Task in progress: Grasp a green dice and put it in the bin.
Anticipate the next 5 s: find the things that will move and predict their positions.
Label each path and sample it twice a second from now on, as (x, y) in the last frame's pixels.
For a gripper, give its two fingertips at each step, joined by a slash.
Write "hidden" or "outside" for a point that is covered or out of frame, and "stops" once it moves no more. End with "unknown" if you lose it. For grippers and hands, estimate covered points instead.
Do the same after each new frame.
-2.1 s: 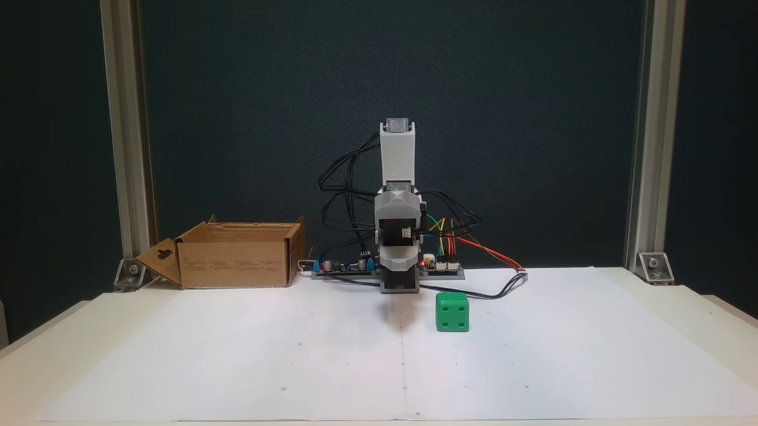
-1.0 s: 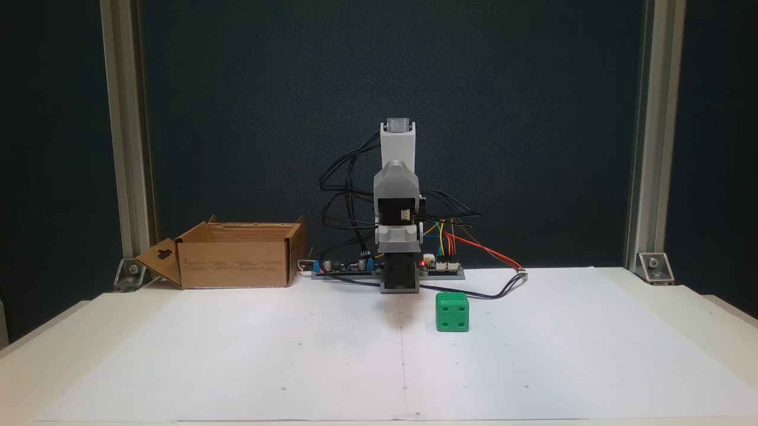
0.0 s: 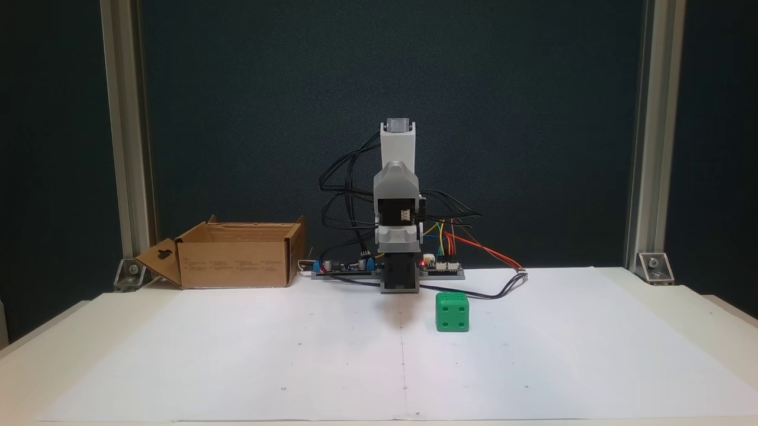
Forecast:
grey robot gripper: (397, 163)/(398, 233) (395, 190)/(395, 262) (402, 194)/(401, 254) (426, 209)/(419, 236) (439, 236)/(431, 237) (441, 248)/(434, 244) (445, 261)/(438, 256) (446, 280)/(440, 272) (447, 295)/(442, 286) (449, 311)/(444, 299) (448, 323)/(445, 308)

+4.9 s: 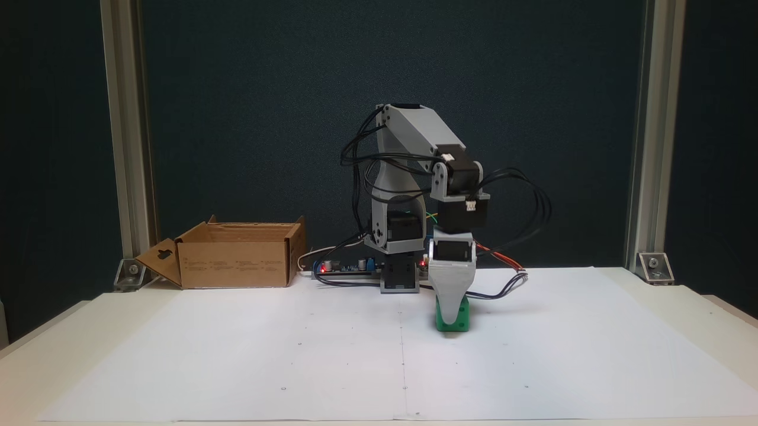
green dice: (452, 312) (452, 312) (452, 312) (451, 312) (441, 289) (400, 199) (318, 176) (265, 192) (244, 230) hidden hidden
grey robot gripper: (449, 322)/(445, 308) (444, 327)/(443, 311) (447, 330)/(444, 314) (444, 332)/(443, 315) (433, 306)/(435, 293) (382, 214)/(396, 212) (296, 185)/(326, 189) (243, 200)/(280, 204) (223, 230)/(259, 235) (206, 201)/(255, 219) (235, 159)/(288, 199)

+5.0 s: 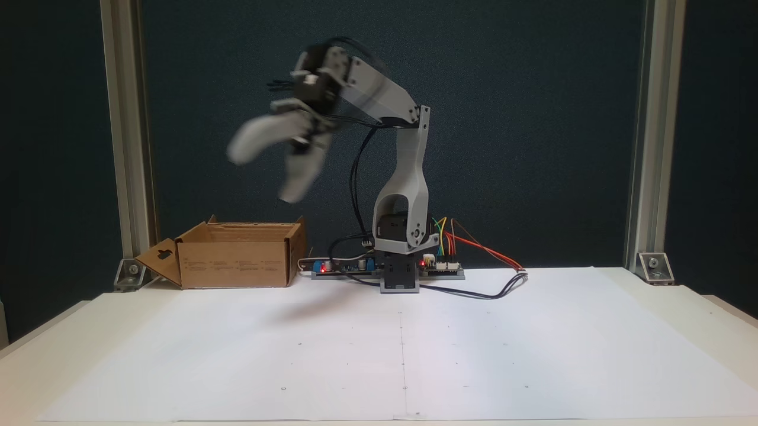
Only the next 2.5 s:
grey robot gripper: (235, 159)/(288, 199) (384, 240)/(394, 273) (411, 183)/(415, 256) (392, 175)/(398, 246) (385, 171)/(392, 242) (386, 170)/(392, 240)

